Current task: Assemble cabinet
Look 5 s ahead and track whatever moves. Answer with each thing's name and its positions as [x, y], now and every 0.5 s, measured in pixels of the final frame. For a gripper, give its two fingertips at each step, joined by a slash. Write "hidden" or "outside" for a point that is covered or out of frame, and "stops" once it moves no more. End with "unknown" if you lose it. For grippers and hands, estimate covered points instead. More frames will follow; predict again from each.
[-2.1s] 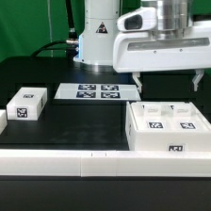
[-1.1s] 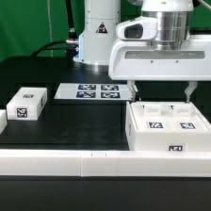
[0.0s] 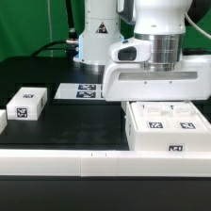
white cabinet body with doors: [168, 128] [168, 128] [167, 127] [167, 125] [169, 121] [169, 116] [169, 113] [167, 110] [165, 108] [163, 108] [164, 111]
gripper: [134, 122]/[175, 121] [136, 122]/[176, 121] [149, 122]/[168, 121] [157, 122]/[157, 122] [159, 113]/[159, 113] [160, 102]/[160, 102] [160, 81]/[160, 81] [160, 74]/[160, 74] [160, 73]/[161, 73] [158, 65]/[158, 65] [157, 63]/[157, 63]

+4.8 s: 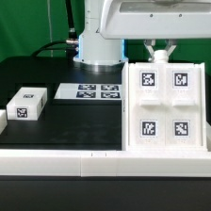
white cabinet body with doors: [163, 108] [166, 116] stops
gripper: [158, 65]/[158, 65] [156, 63]/[161, 63] [137, 64]/[180, 63] [144, 63]/[189, 63] [145, 64]/[188, 65] [69, 74]/[109, 71] [43, 73]/[84, 71] [15, 81]/[54, 80] [14, 91]/[52, 91] [10, 98]/[48, 98] [14, 99]/[41, 99]

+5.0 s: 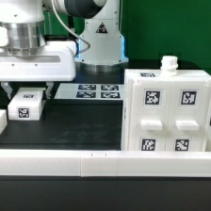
white cabinet body with doors: [166, 116] [166, 116] [166, 116] [166, 116] [166, 116] [166, 116] [166, 116] [169, 115] [170, 115] [172, 115] [173, 114]
white rectangular cabinet top: [28, 104] [30, 100] [49, 74] [92, 26] [111, 22] [134, 22] [169, 40] [176, 49] [178, 52] [179, 55] [181, 55]
gripper: [14, 99]/[41, 99] [15, 99]/[41, 99] [39, 66]/[67, 64] [78, 23]/[110, 21] [78, 23]/[111, 22] [123, 21]/[162, 18] [143, 37]/[183, 34] [157, 47]/[196, 44] [157, 52]/[195, 50] [157, 52]/[196, 50] [158, 52]/[197, 51]

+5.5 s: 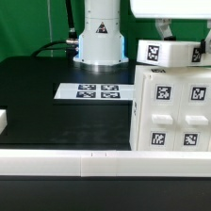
white rectangular cabinet top: [183, 54] [180, 54] [177, 55] [177, 55] [177, 55] [177, 55] [177, 55] [177, 55] [177, 54] [176, 54] [175, 54]
gripper: [173, 49]/[203, 53] [178, 49]/[196, 54] [177, 39]/[206, 44] [175, 32]/outside [165, 32]/outside [173, 34]/outside [177, 35]/[200, 30] [188, 42]/[176, 35] [184, 52]/[172, 43] [180, 53]/[172, 46] [173, 53]/[177, 47]

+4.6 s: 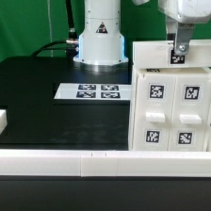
gripper: [179, 53]/[172, 46] [170, 53]/[179, 47] [160, 52]/[191, 49] [157, 51]/[195, 51] [159, 51]/[196, 52] [164, 50]/[192, 54] [169, 50]/[188, 55] [171, 39]/[200, 41] [164, 40]/[209, 41] [159, 40]/outside [160, 40]/outside

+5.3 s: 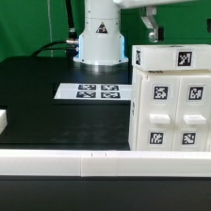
gripper: [162, 41]/[205, 33] [172, 43]/[188, 35] [181, 51]/[170, 41] [179, 60]/[163, 48] [167, 59]/[170, 51] [156, 58]/[180, 53] [153, 57]/[188, 55] [161, 56]/[198, 58] [169, 55]/[198, 59] [168, 47]/[209, 49] [167, 37]/outside

